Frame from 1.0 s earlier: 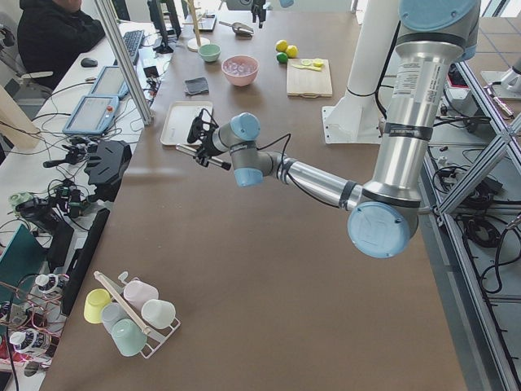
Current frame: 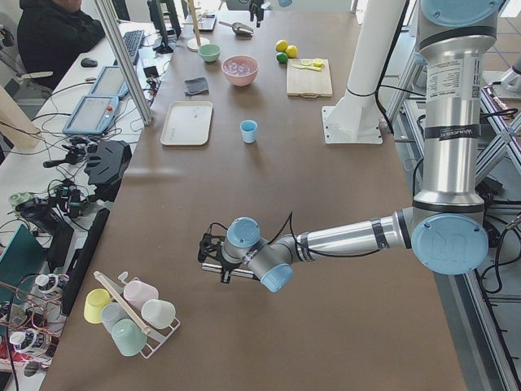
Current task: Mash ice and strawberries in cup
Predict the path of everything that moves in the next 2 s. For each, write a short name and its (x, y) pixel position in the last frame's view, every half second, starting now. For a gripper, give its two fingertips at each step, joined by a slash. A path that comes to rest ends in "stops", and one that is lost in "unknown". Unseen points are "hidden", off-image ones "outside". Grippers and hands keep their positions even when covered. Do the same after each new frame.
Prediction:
robot's left gripper: (224, 276)/(226, 268) (217, 274)/(222, 253) (176, 241)/(183, 214) (168, 223)/(178, 196) (168, 222)/(179, 195)
robot's right gripper: (257, 28)/(251, 22) (255, 27)/(250, 22) (255, 27)/(249, 21) (256, 20)/(251, 15) (250, 2)/outside

